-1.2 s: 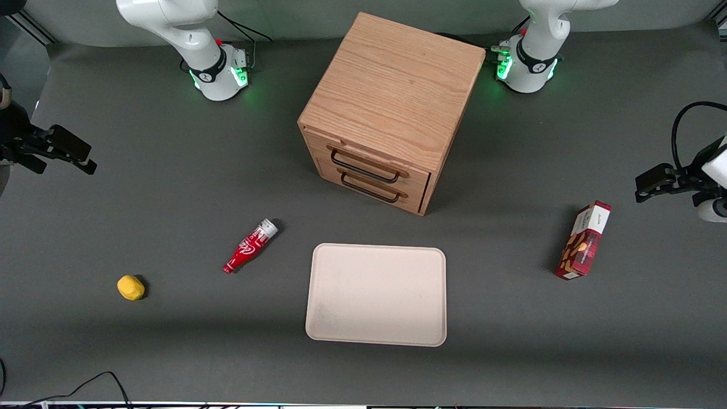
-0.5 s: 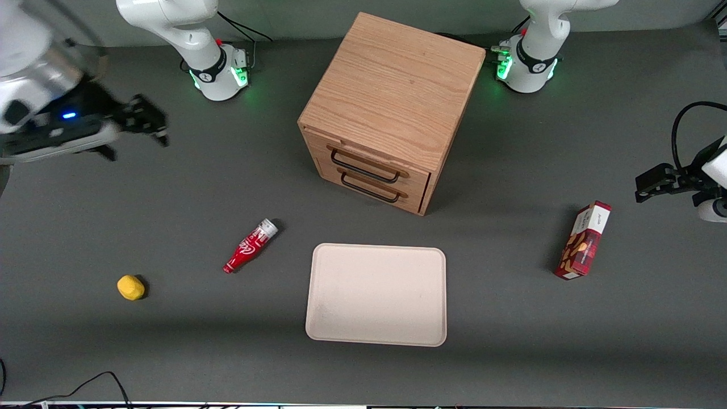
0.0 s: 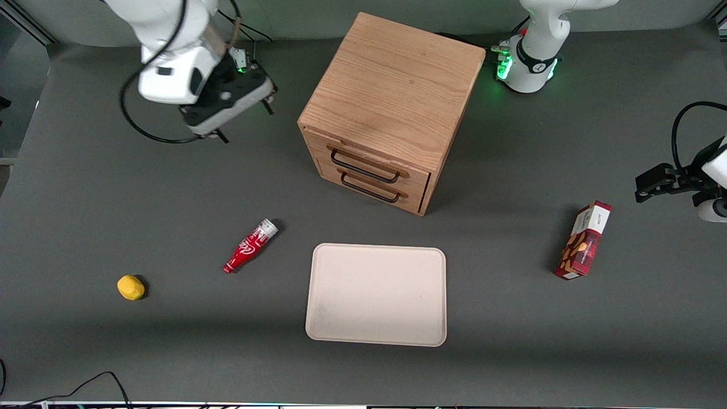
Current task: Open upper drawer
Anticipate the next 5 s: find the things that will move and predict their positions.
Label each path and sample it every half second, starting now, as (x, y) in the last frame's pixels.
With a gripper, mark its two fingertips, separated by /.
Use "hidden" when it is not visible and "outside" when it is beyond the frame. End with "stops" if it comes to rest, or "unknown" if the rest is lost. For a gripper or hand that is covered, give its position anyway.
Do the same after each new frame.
wooden upper drawer with black handle: (381, 133) (381, 133) (381, 133) (381, 133) (381, 133) (381, 133) (379, 138) (370, 157) (363, 171) (357, 184) (352, 194)
gripper: (227, 139)/(268, 113) (309, 160)/(337, 128) (330, 191)/(351, 157) (342, 190)/(362, 154) (347, 202)/(365, 168) (354, 203)/(372, 170) (345, 213)/(361, 180) (332, 233)/(348, 200) (328, 257)/(345, 223) (317, 270)/(334, 235) (308, 278)/(325, 243)

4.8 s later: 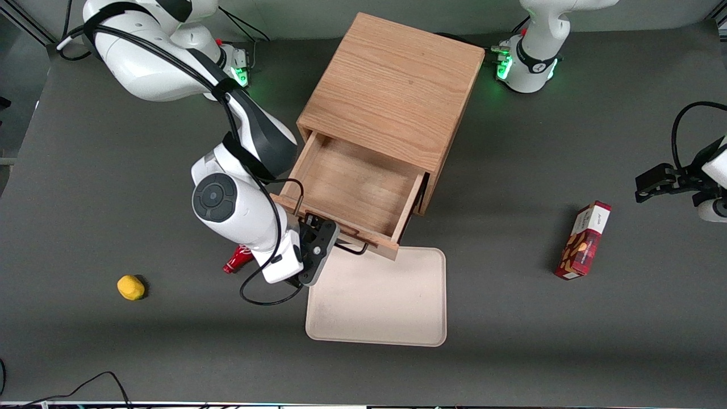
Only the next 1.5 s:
gripper: (310, 276)/(327, 241) (311, 276)/(329, 241) (304, 258)/(325, 224) (168, 238)/(204, 205)

